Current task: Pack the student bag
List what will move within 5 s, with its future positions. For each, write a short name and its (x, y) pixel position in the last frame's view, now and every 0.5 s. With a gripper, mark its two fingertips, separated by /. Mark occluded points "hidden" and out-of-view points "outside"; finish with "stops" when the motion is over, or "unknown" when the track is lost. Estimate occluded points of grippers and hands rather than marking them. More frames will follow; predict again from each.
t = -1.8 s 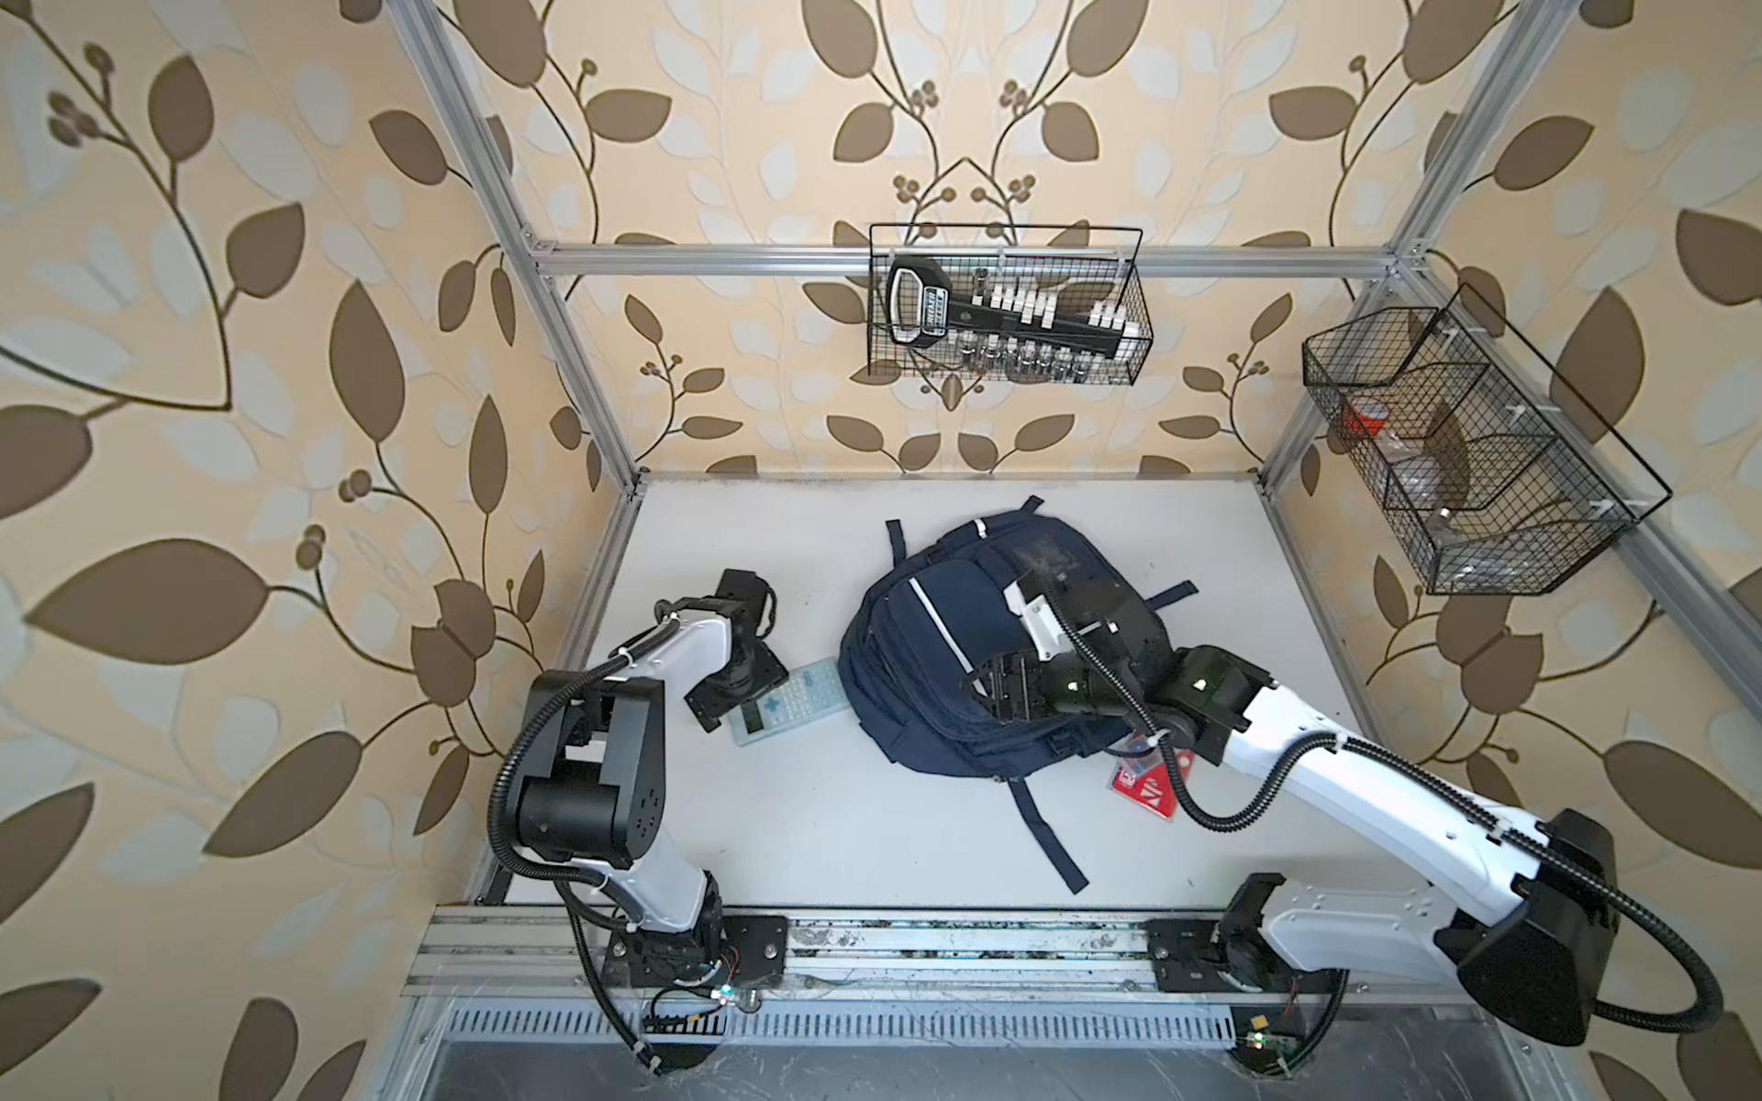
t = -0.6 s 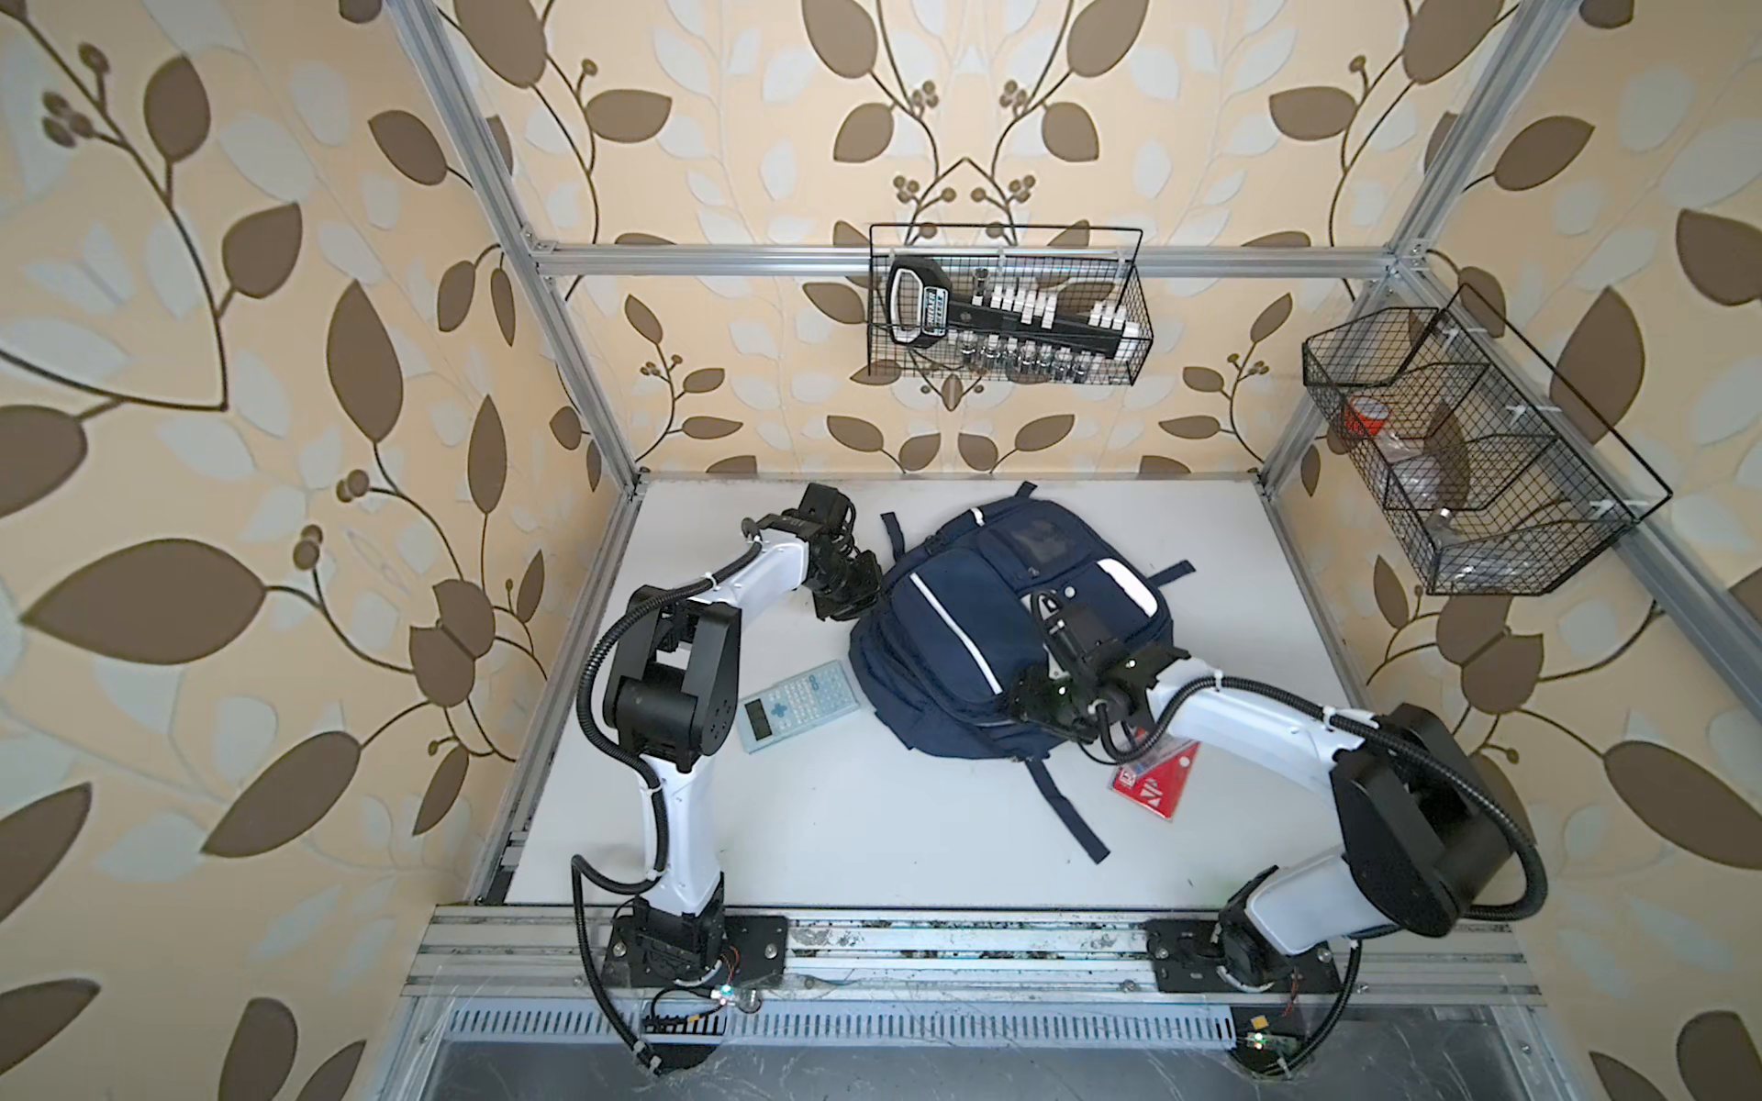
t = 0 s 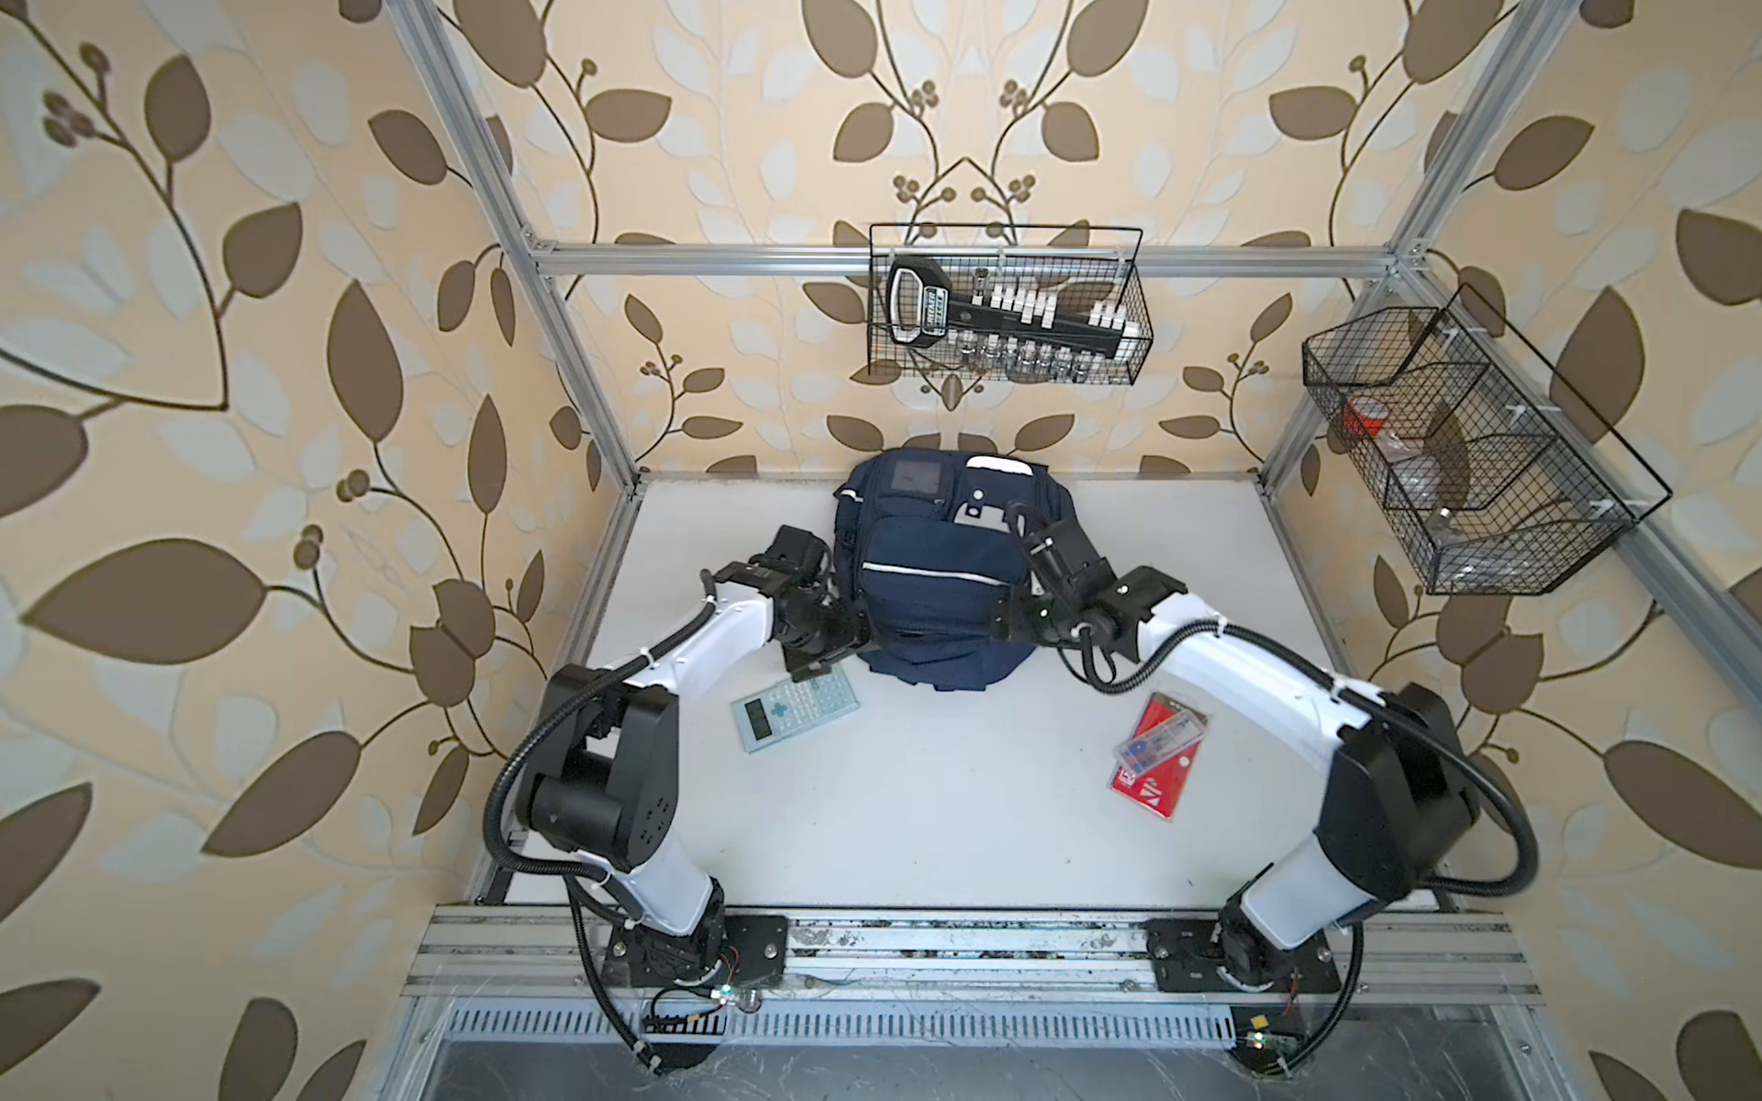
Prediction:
light blue calculator: (796, 707) (796, 713) (831, 743) (869, 763) (876, 768) hidden (988, 639) (1080, 633) (1125, 635) stops
robot's left gripper: (834, 667)/(879, 644) (750, 699)/(764, 687) (817, 779)/(830, 767) (748, 671)/(807, 629) (749, 717)/(807, 673) (751, 714)/(810, 673) (788, 659)/(854, 638) (946, 617)/(988, 644) (940, 588)/(976, 617) (963, 601)/(973, 610) (970, 583)/(971, 583)
robot's right gripper: (988, 619)/(1041, 626) (887, 765)/(905, 762) (868, 772)/(927, 768) (877, 791)/(943, 768) (858, 798)/(918, 762) (863, 797)/(911, 768) (931, 735)/(988, 718) (1099, 670)/(1155, 690) (1100, 688)/(1154, 709) stops

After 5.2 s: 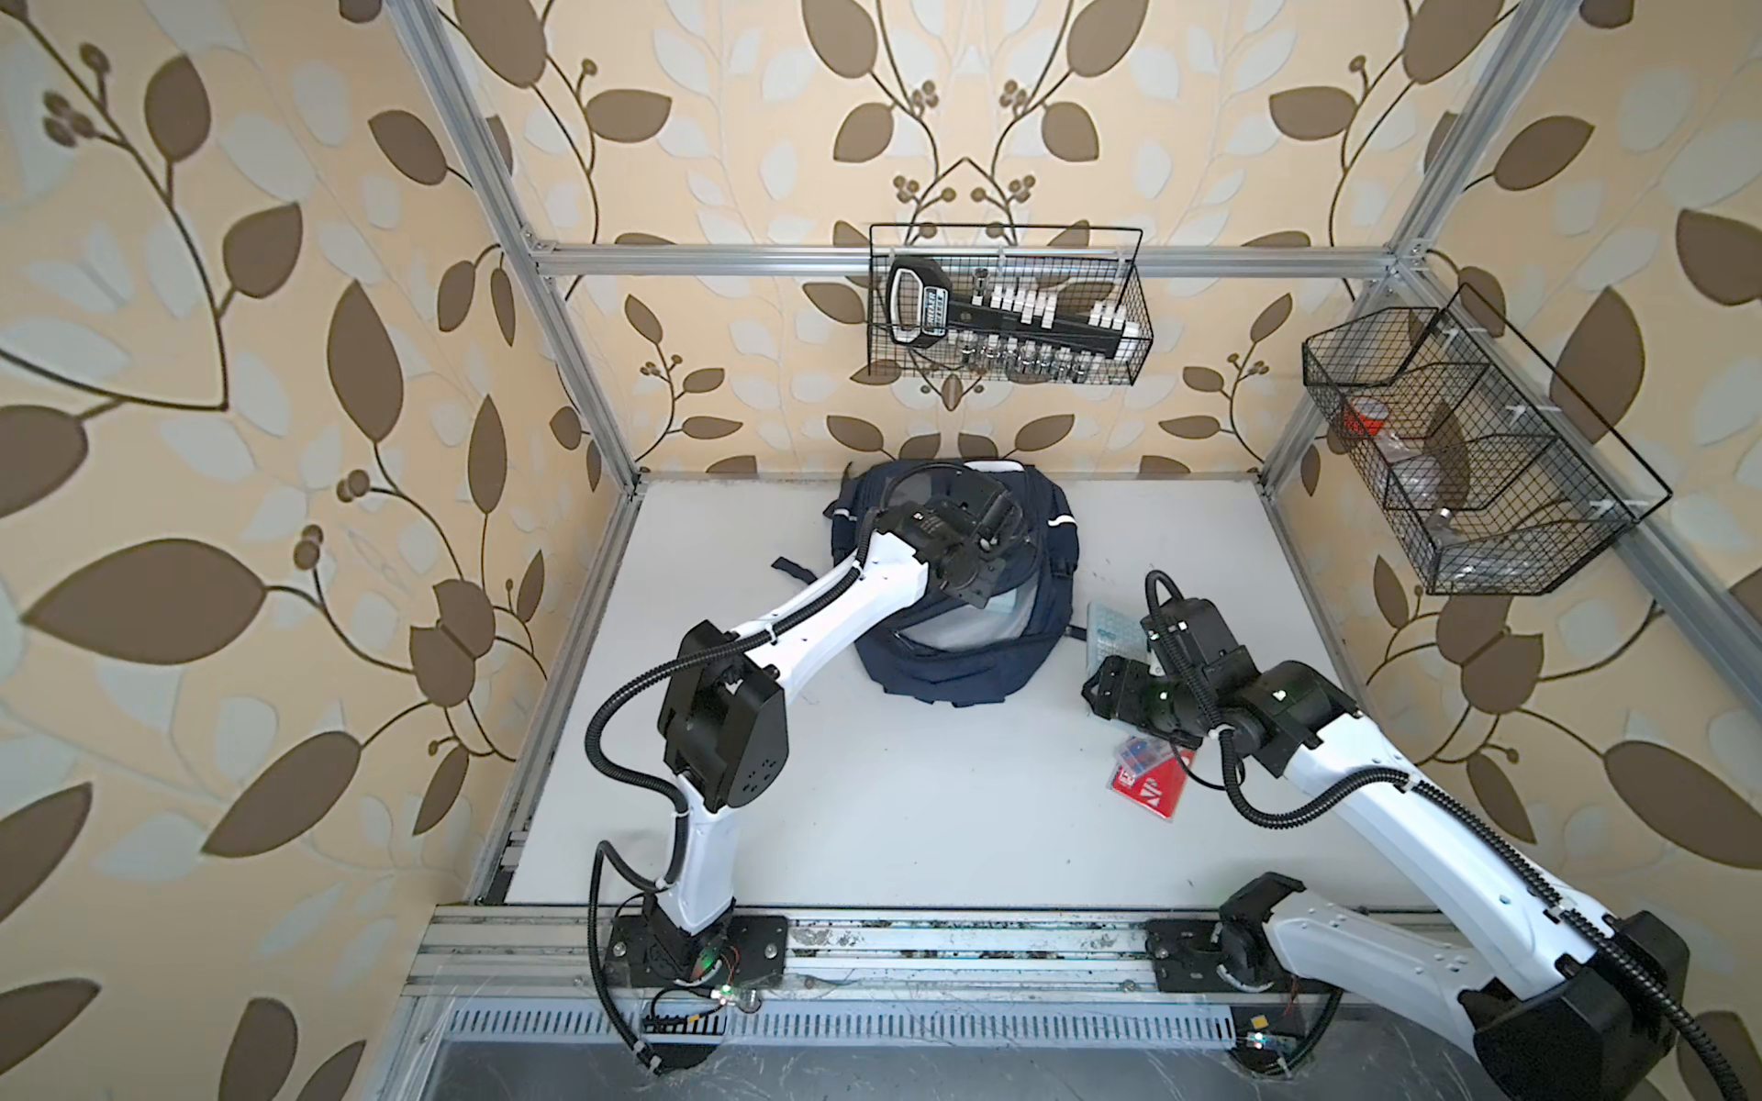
navy blue backpack: (955, 578) (961, 633) (960, 646) (959, 659) (958, 672) stops
light blue calculator: (1112, 647) (1043, 699) (1030, 705) (1016, 710) (1002, 716) hidden hidden hidden hidden hidden hidden
robot's left gripper: (973, 577)/(974, 577) (1000, 607)/(1000, 608) (996, 631)/(996, 631) (997, 633)/(998, 633) (995, 639)/(996, 639) (998, 645)/(999, 645) (999, 647)/(1000, 647) (961, 653)/(999, 655) (897, 673)/(941, 675) (869, 755)/(906, 748) (890, 747)/(923, 734)
robot's right gripper: (1088, 692)/(1141, 712) (1017, 717)/(1067, 729) (1005, 694)/(1053, 708) (970, 675)/(1014, 691) (979, 690)/(1032, 709) (977, 692)/(1017, 707) (987, 700)/(1031, 712) (1031, 714)/(1092, 725) (976, 767)/(1022, 761) (972, 754)/(1024, 755) (959, 752)/(998, 761)

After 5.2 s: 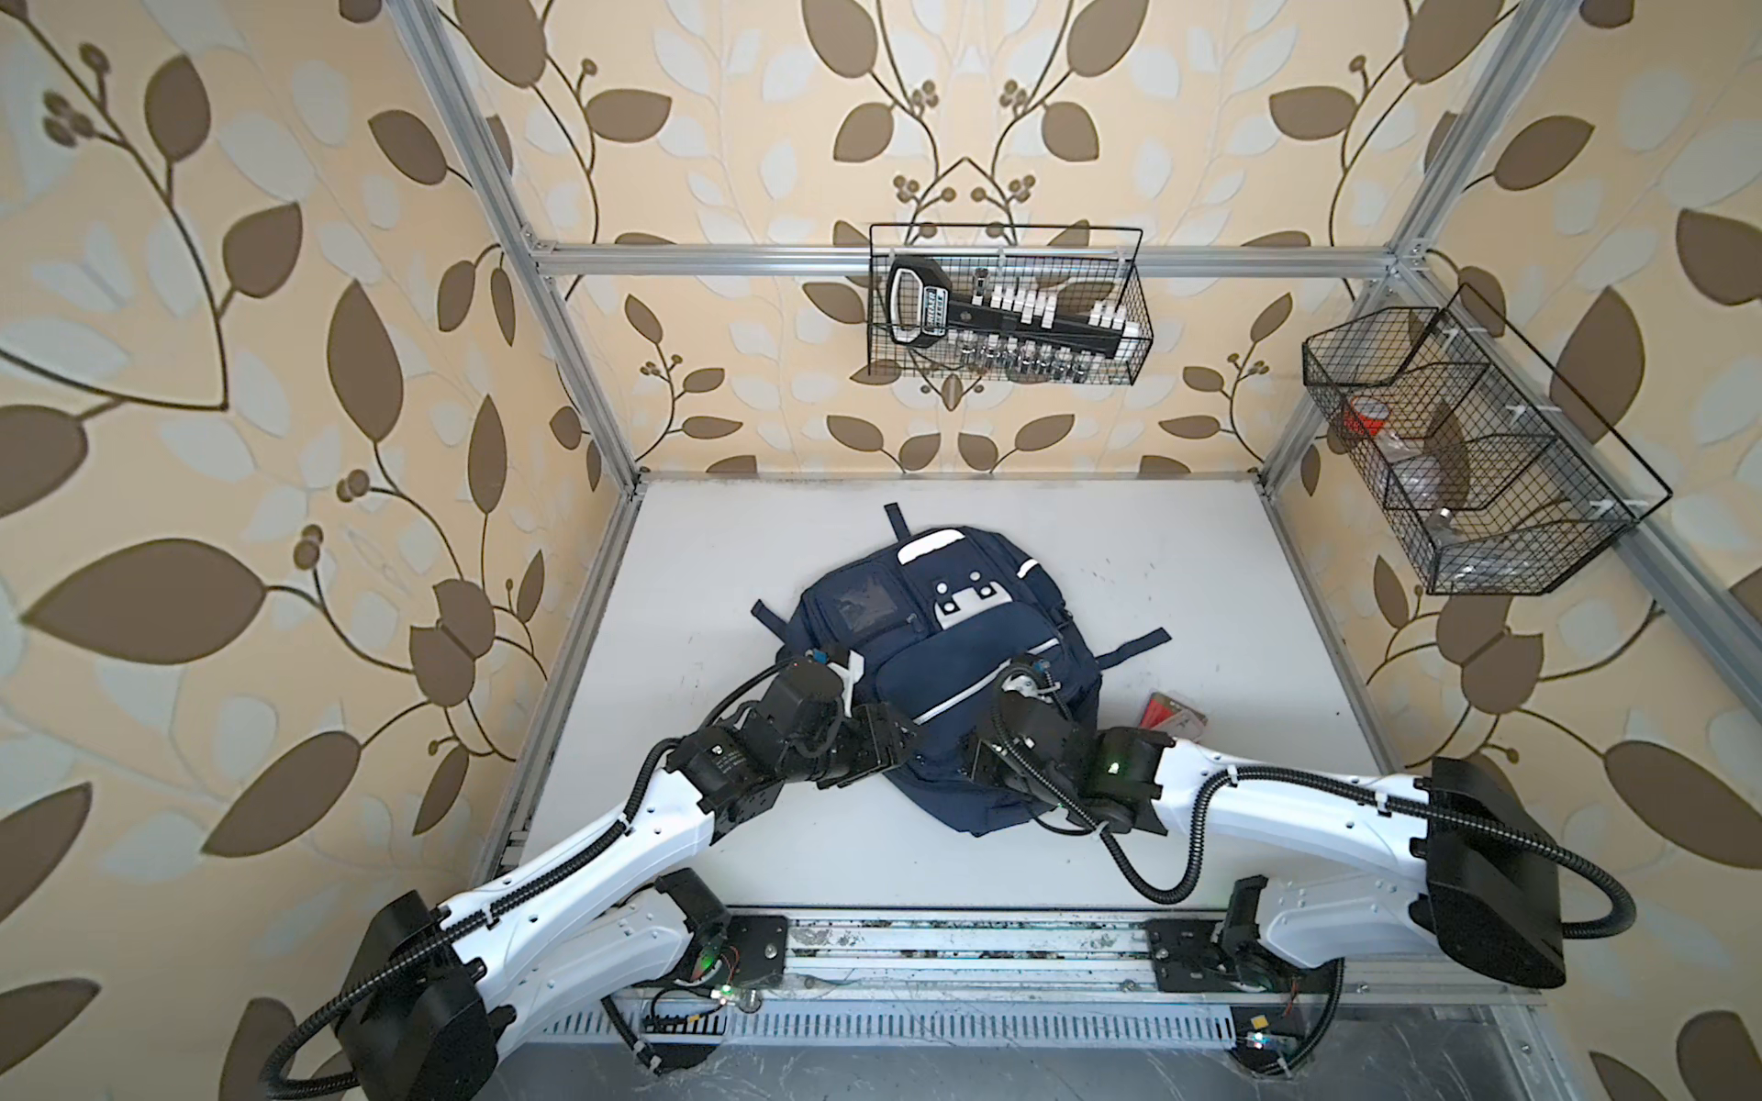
robot's left gripper: (892, 750)/(924, 737) (901, 766)/(927, 743) (909, 767)/(931, 737) (921, 757)/(941, 725) (930, 754)/(943, 736) (924, 761)/(942, 734) (940, 734)/(941, 731) (932, 724)/(933, 722) stops

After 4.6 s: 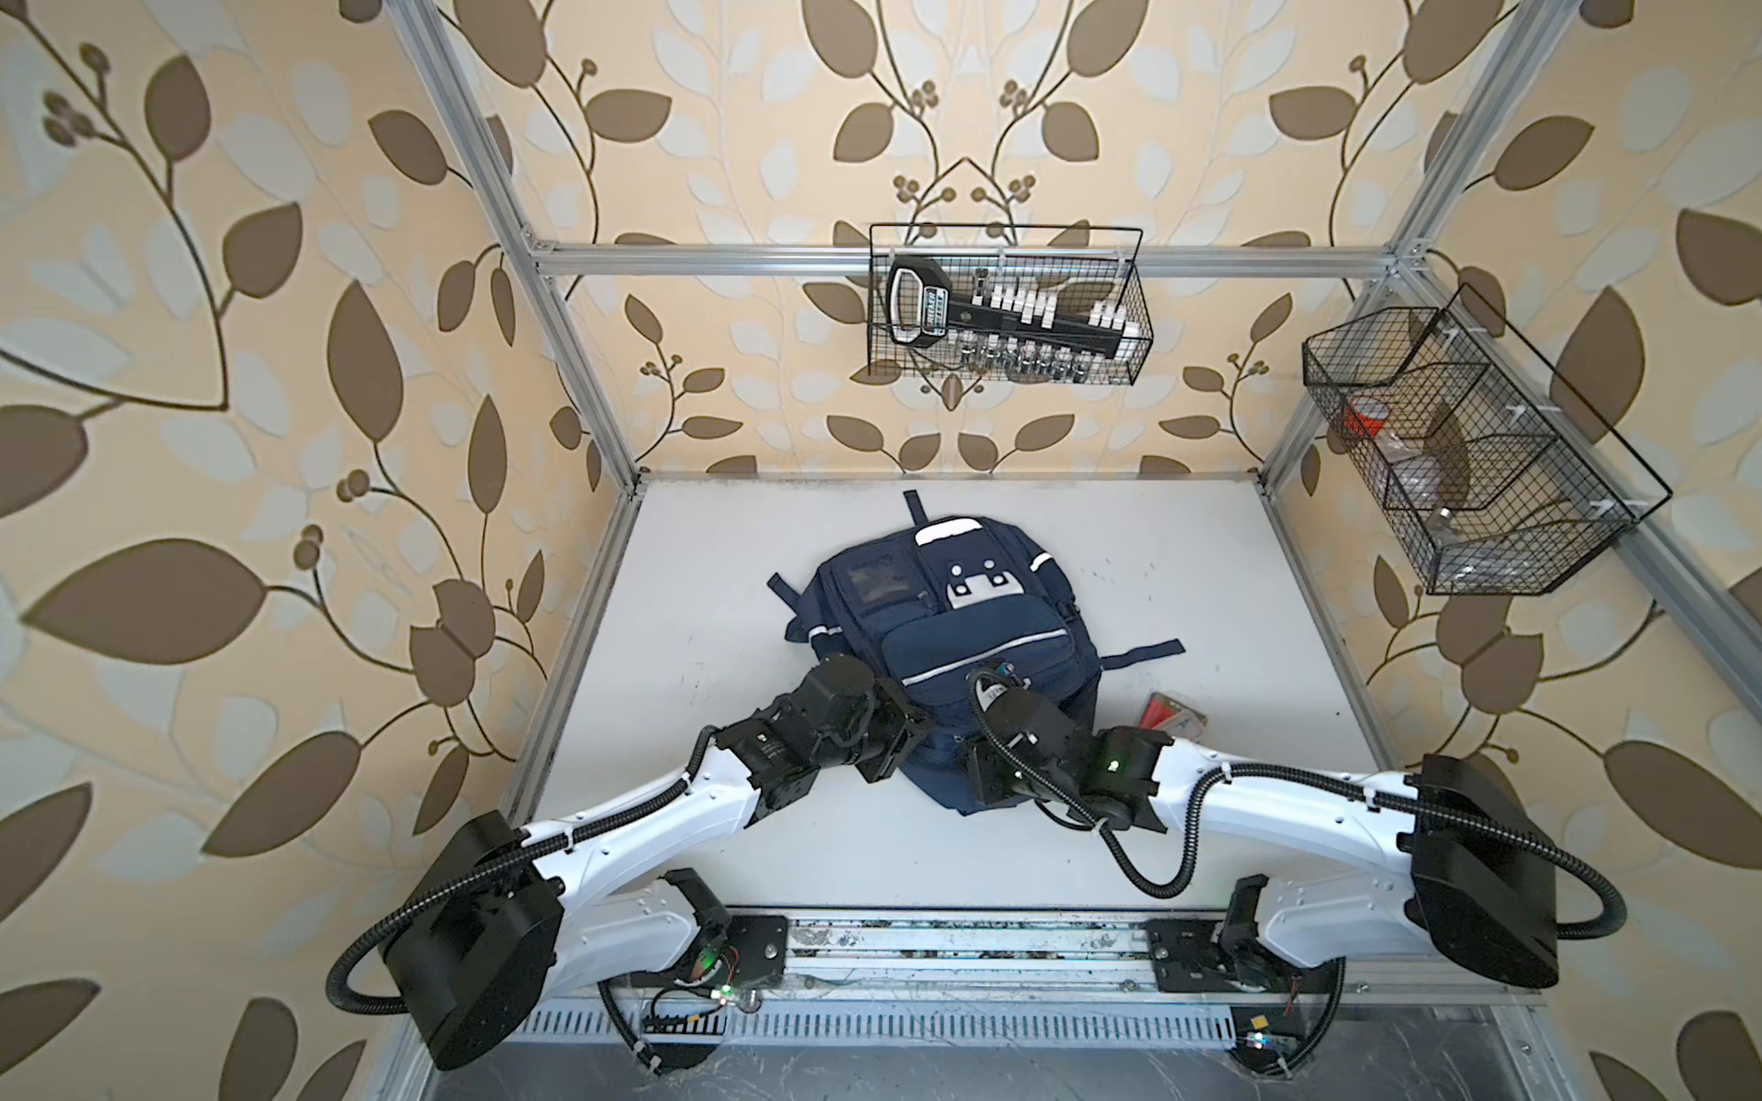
navy blue backpack: (950, 655) (950, 655) (950, 658) (947, 668) (944, 671) (939, 674) (936, 674) (936, 674) (936, 674) (928, 677) (909, 683)
robot's left gripper: (933, 719)/(933, 718) (933, 717)/(934, 716) (938, 721)/(939, 719) (921, 722)/(922, 721) (902, 724)/(903, 723) (894, 729)/(895, 727) (892, 731)/(892, 730) (890, 730)/(891, 729) (891, 729)/(892, 728) (879, 732)/(880, 730) (811, 707)/(812, 706)
robot's right gripper: (957, 758)/(976, 752) (963, 756)/(966, 755) (980, 761)/(982, 760) (975, 760)/(977, 760) (967, 759)/(969, 758) (951, 769)/(968, 763) (937, 768)/(965, 760) (934, 760)/(943, 757) (954, 756)/(955, 756) (1004, 751)/(1005, 750) (982, 763)/(983, 762)

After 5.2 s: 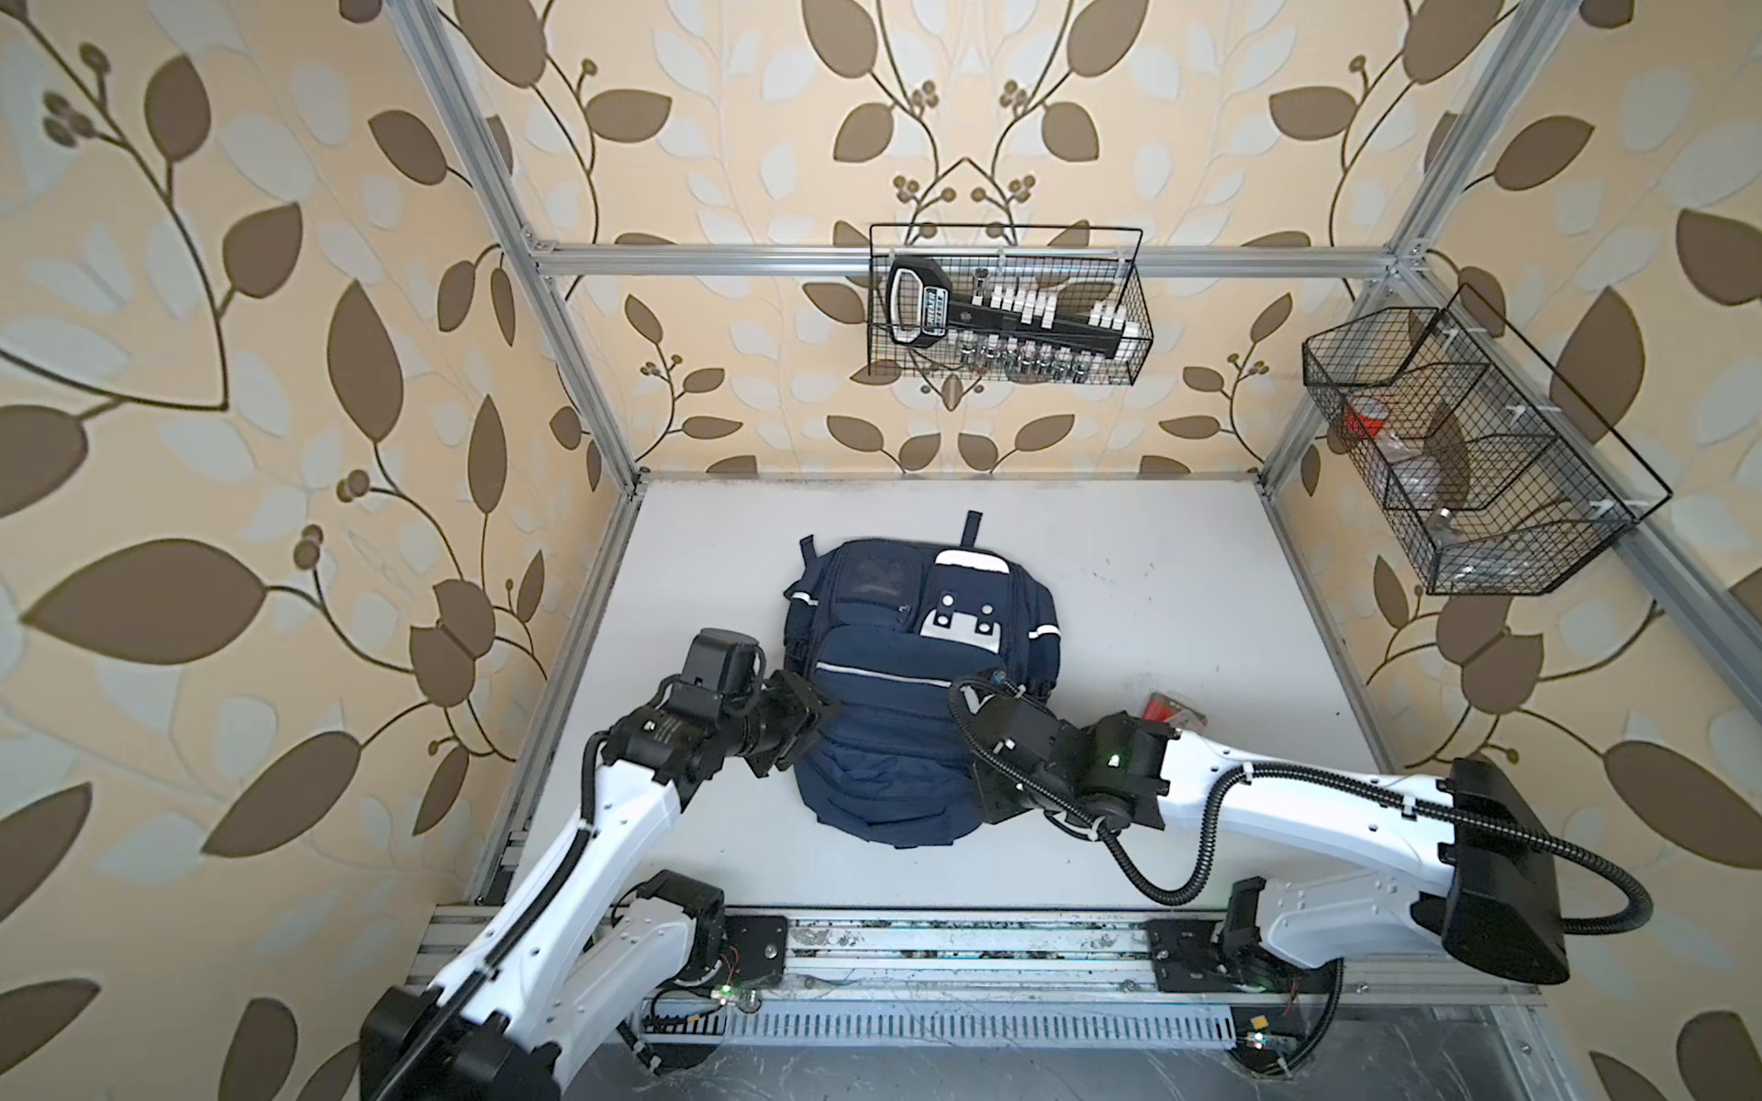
robot's left gripper: (820, 730)/(838, 704) (857, 780)/(887, 740) (908, 754)/(921, 739) (909, 734)/(910, 733) (907, 734)/(909, 733) (893, 741)/(894, 739) (884, 747)/(885, 746) (873, 763)/(874, 762) (872, 764)/(873, 763) (854, 755)/(855, 754) (853, 756)/(854, 755)
robot's right gripper: (979, 778)/(981, 777) (968, 782)/(969, 782) (967, 786)/(969, 785) (1013, 748)/(1015, 748) (1035, 710)/(1036, 710) (1033, 698)/(1034, 698) (1028, 699)/(1031, 698) (1031, 665)/(1067, 665) (985, 724)/(991, 722) (962, 742)/(987, 720) (953, 750)/(968, 731)

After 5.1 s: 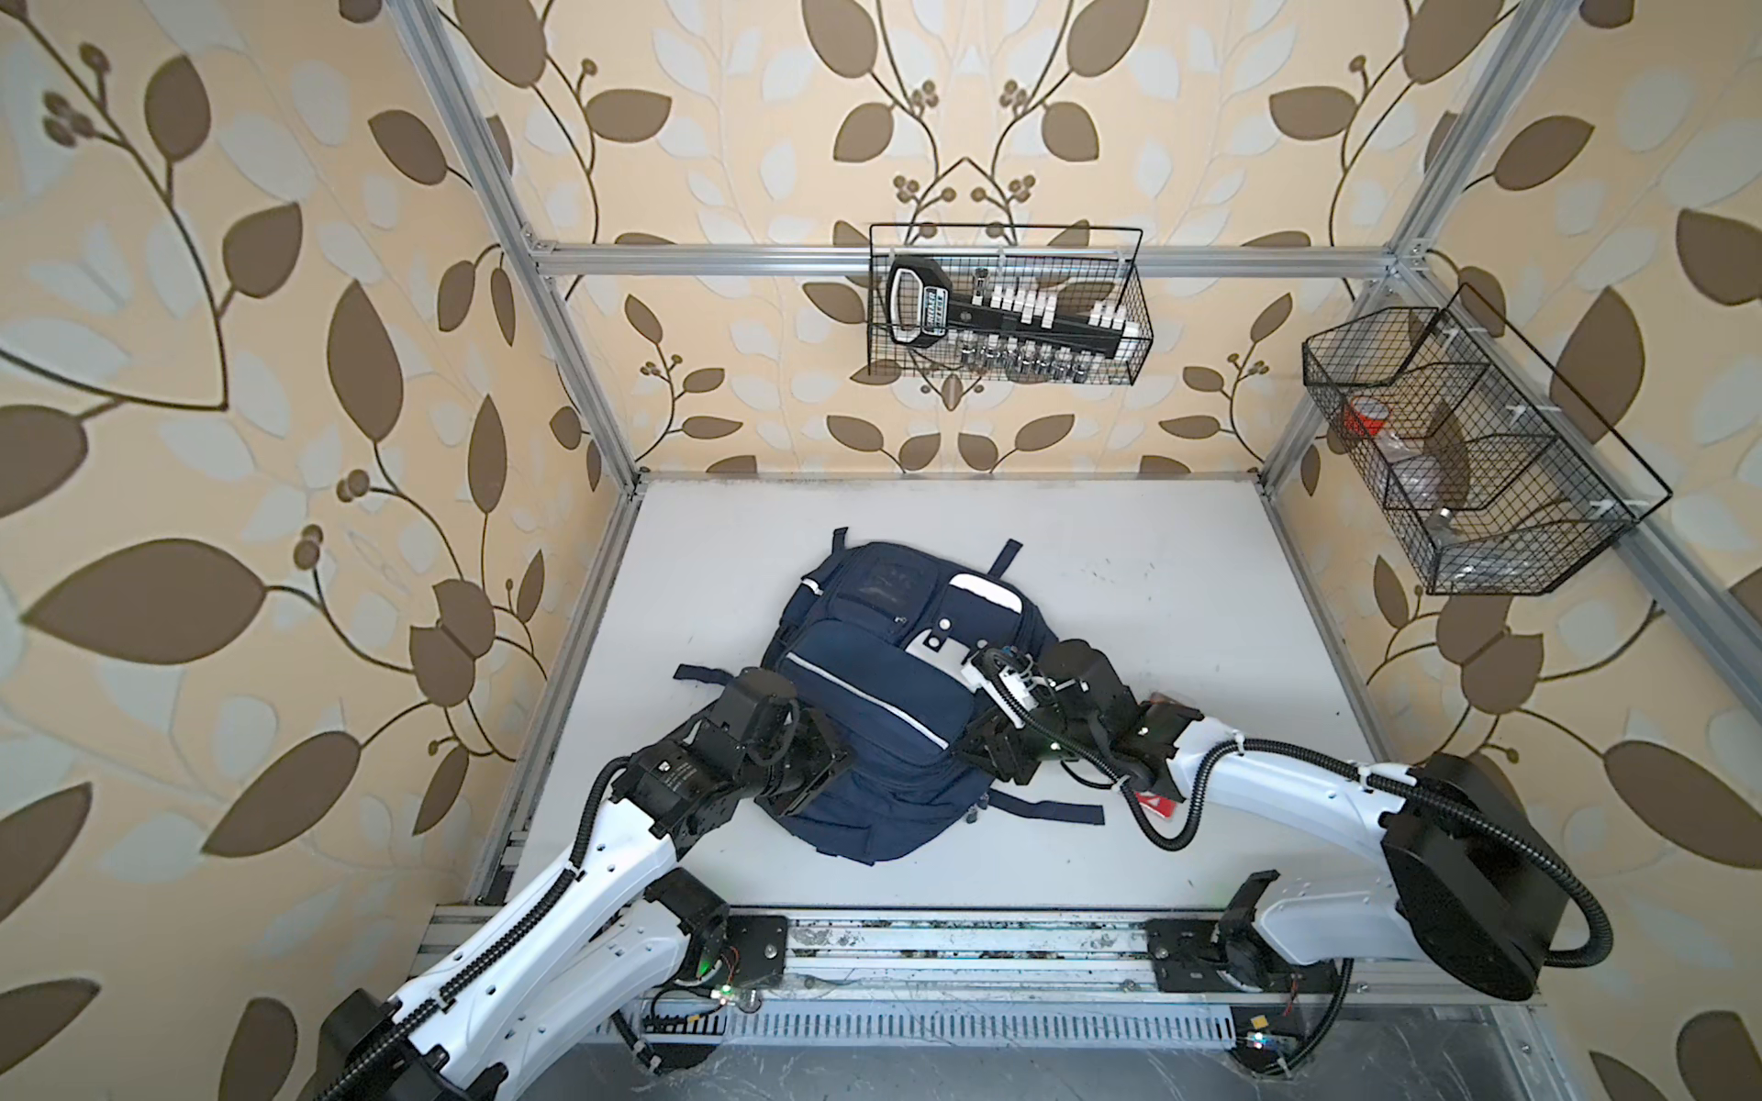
robot's left gripper: (852, 757)/(853, 755) (852, 757)/(853, 756) (851, 756)/(852, 755) (849, 755)/(850, 754) (850, 756)/(851, 754) (851, 755)/(852, 754) (852, 754)/(853, 753) (852, 755)/(854, 754) (866, 758)/(867, 756) (826, 758)/(850, 736) (867, 793)/(889, 788)
robot's right gripper: (953, 752)/(967, 733) (954, 752)/(969, 732) (947, 762)/(961, 743) (961, 745)/(962, 744) (954, 758)/(971, 740) (950, 750)/(970, 728) (939, 763)/(953, 741) (940, 762)/(941, 761) (926, 811)/(927, 809) (863, 817)/(896, 786) (941, 751)/(975, 753)

